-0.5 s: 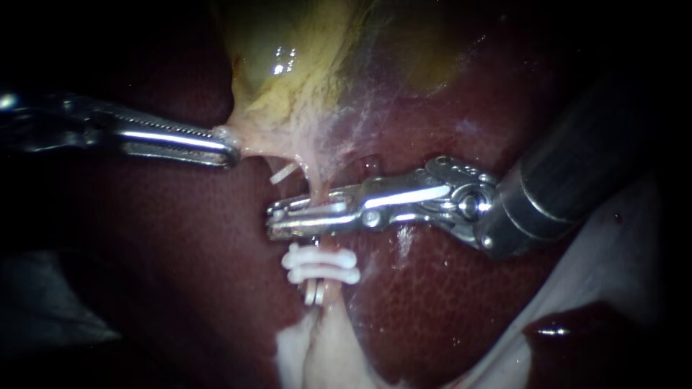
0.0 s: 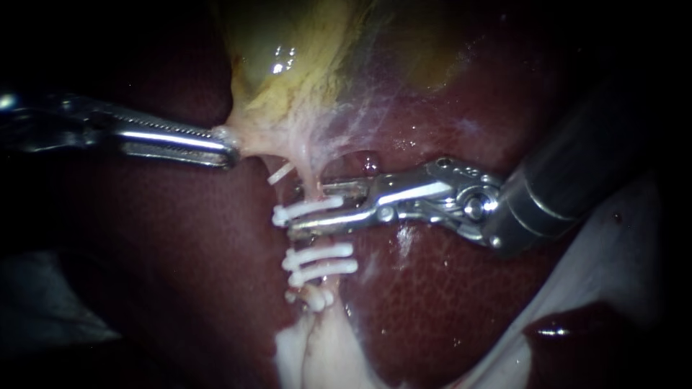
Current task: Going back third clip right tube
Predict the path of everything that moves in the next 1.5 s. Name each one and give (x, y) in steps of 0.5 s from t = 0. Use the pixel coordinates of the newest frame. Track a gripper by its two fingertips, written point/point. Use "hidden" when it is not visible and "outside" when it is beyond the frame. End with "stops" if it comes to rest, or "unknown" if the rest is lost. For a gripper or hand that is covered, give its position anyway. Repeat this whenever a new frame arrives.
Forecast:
left gripper: (235, 138)/(235, 159) (234, 138)/(232, 159) (233, 136)/(232, 156) (255, 136)/(253, 156)
right gripper: (296, 190)/(290, 232) (345, 184)/(341, 236) (409, 175)/(408, 240) (429, 177)/(429, 246)

